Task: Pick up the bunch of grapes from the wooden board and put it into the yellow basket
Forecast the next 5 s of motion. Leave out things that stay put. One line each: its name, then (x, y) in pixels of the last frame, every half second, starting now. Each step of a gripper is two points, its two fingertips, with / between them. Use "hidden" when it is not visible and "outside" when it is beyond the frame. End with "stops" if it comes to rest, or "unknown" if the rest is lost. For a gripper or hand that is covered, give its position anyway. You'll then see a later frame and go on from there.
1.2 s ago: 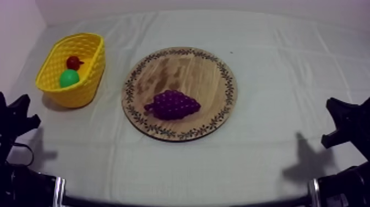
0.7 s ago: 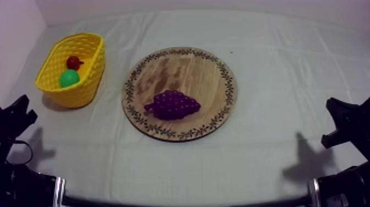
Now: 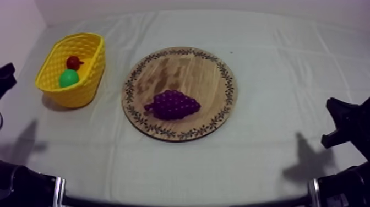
purple bunch of grapes: (173, 105) (173, 105) (173, 105) (173, 105) (173, 105) (173, 105) (173, 105) (173, 105) (173, 104) (171, 99) (155, 93)
robot's left gripper: (15, 72)/(15, 72) (18, 18)/(18, 18) outside outside (161, 45)/(161, 45) (160, 60)/(171, 72) (147, 56)/(175, 88) (153, 74)/(171, 109) (162, 84)/(176, 117) (166, 86)/(178, 112) (161, 81)/(174, 103)

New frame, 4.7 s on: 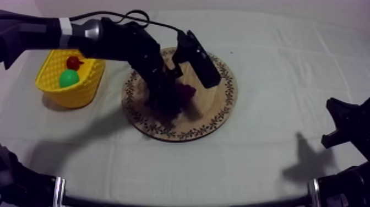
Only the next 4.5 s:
purple bunch of grapes: (170, 97) (145, 90) (115, 64) (86, 34) (72, 37) (74, 55) (80, 64) (82, 68) stops
robot's left gripper: (166, 86)/(177, 108) (152, 79)/(166, 100) (109, 61)/(128, 79) (76, 23)/(99, 30) (64, 40)/(86, 43) (65, 54)/(86, 58) (59, 50)/(89, 53) (54, 34)/(75, 34) (35, 21)/(39, 21) (15, 53)/(16, 53)

